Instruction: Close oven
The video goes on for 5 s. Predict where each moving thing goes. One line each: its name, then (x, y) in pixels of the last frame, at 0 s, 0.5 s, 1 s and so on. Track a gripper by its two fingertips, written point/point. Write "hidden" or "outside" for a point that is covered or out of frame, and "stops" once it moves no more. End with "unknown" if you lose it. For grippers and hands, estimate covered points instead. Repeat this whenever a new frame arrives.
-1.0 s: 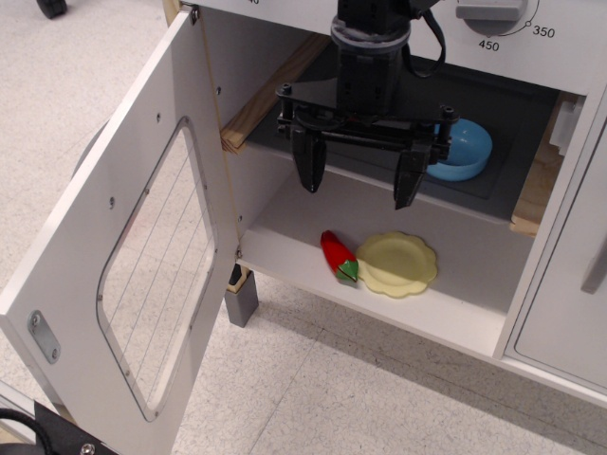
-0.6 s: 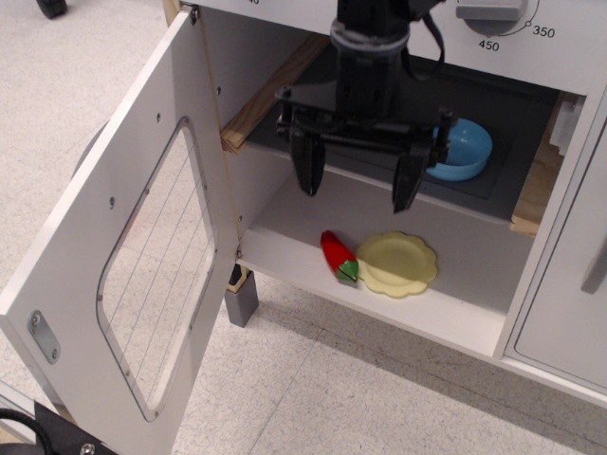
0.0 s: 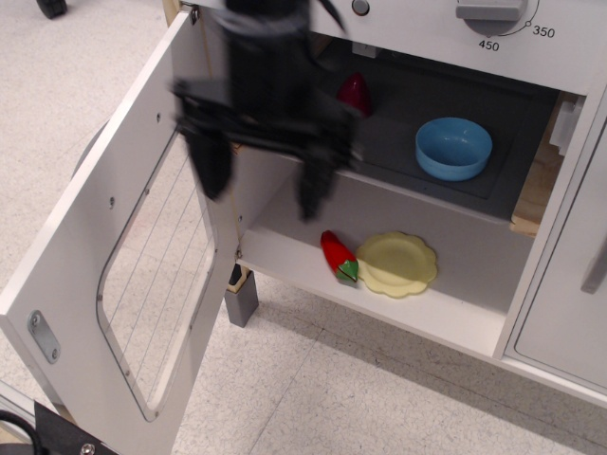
white oven door with window: (138, 265) (138, 265) (138, 265) (141, 268) (185, 268) (263, 244) (341, 220) (345, 217) (344, 216) (346, 214) (357, 206)
black robot gripper: (214, 197)/(307, 221) (75, 137)/(164, 153) (50, 131)/(130, 143) (86, 160)/(173, 172) (140, 177)/(230, 189) (248, 173)/(336, 172) (356, 170)/(443, 155) (363, 200)/(460, 205) (326, 248)/(423, 266) (332, 269)/(414, 290) (367, 246)/(443, 260)

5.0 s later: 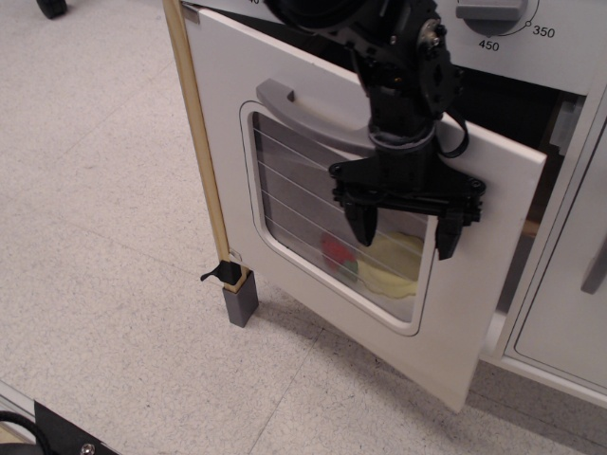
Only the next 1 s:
white oven door with window: (357, 206) (369, 188) (374, 180)
black robot gripper: (367, 246)/(443, 260) (395, 219)/(468, 231) (402, 208)/(472, 219)

